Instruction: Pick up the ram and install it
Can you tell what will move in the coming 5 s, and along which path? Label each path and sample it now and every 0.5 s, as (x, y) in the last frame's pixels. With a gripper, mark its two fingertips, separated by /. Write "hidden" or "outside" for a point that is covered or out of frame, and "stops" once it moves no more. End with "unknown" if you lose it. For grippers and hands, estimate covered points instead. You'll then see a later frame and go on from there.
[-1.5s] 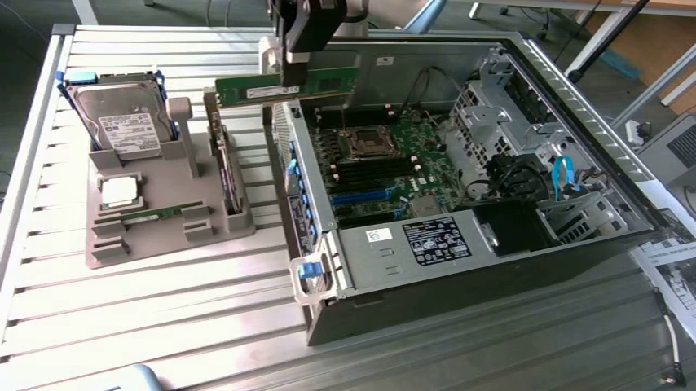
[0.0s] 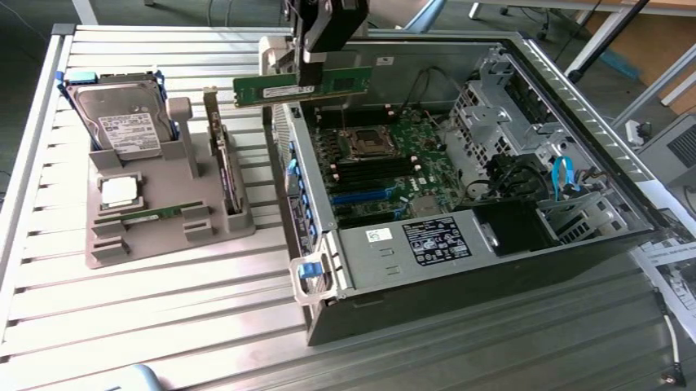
green RAM stick: (302, 87) (306, 87) (309, 87) (313, 87) (317, 87) (321, 87) (324, 87) (326, 87) (330, 87) stops
gripper: (244, 110)/(244, 112) (247, 111)/(247, 112) (251, 111)/(251, 112) (255, 111)/(255, 113) (258, 111)/(258, 113) (261, 112)/(261, 113) (264, 112)/(264, 113) (266, 112)/(266, 113) (270, 112)/(270, 114) (273, 112)/(273, 114) (276, 112)/(276, 114)

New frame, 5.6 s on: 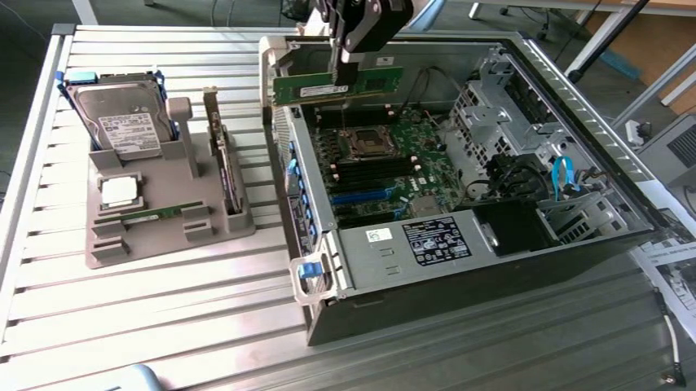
green RAM stick: (338, 86) (340, 86) (342, 86) (345, 86) (347, 86) (351, 86) (353, 86) (356, 86) (358, 86) (362, 86) (365, 86)
gripper: (278, 113)/(279, 114) (281, 113)/(281, 114) (283, 113)/(283, 114) (286, 113)/(286, 115) (288, 113)/(289, 115) (291, 113)/(292, 115) (294, 113)/(294, 115) (298, 114)/(298, 115) (300, 114)/(301, 115) (303, 114)/(303, 115) (306, 114)/(306, 116)

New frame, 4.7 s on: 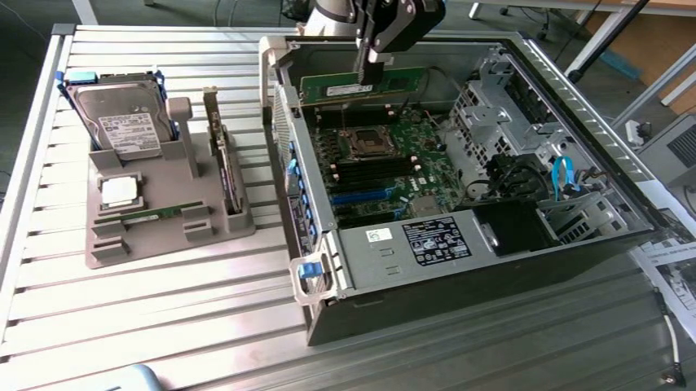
green RAM stick: (363, 86) (366, 86) (369, 86) (372, 86) (376, 86) (380, 86) (384, 86) (387, 86) (390, 86) (393, 86) (396, 86)
gripper: (304, 114)/(305, 115) (308, 114)/(308, 116) (311, 114)/(312, 116) (316, 114)/(316, 116) (320, 115)/(320, 116) (323, 115)/(324, 116) (328, 115)/(328, 117) (331, 115)/(332, 117) (335, 116)/(335, 117) (338, 116)/(339, 117) (341, 116)/(342, 117)

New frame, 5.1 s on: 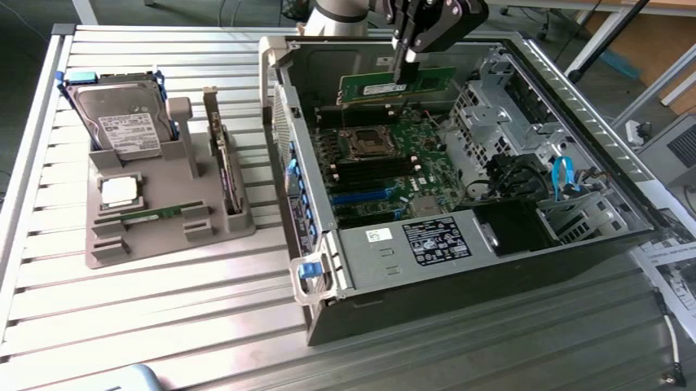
green RAM stick: (397, 86) (400, 86) (404, 86) (407, 86) (411, 86) (414, 86) (420, 86) (425, 85) (430, 85) (434, 85) (438, 85)
gripper: (342, 116)/(343, 117) (345, 116)/(346, 118) (350, 116)/(350, 118) (354, 116)/(354, 118) (358, 117)/(359, 118) (363, 117)/(364, 118) (369, 117)/(369, 119) (374, 117)/(375, 119) (381, 118)/(381, 119) (386, 118)/(386, 120) (390, 118)/(391, 120)

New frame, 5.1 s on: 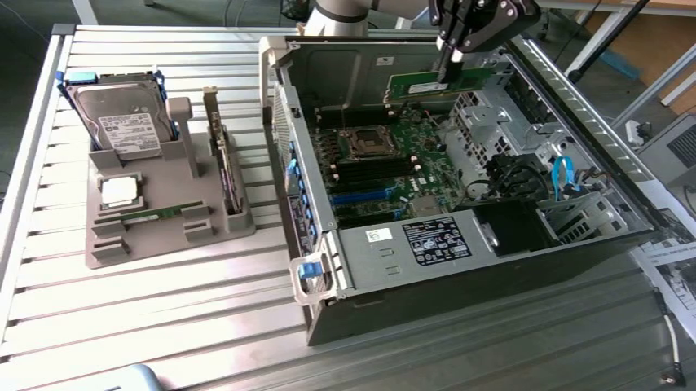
green RAM stick: (439, 85) (443, 85) (446, 85) (450, 85) (454, 85) (458, 85) (462, 85) stops
gripper: (391, 118)/(392, 120) (396, 119)/(397, 120) (400, 119)/(401, 120) (404, 119)/(405, 121) (409, 119)/(410, 121) (414, 119)/(415, 121) (420, 120)/(421, 121) stops

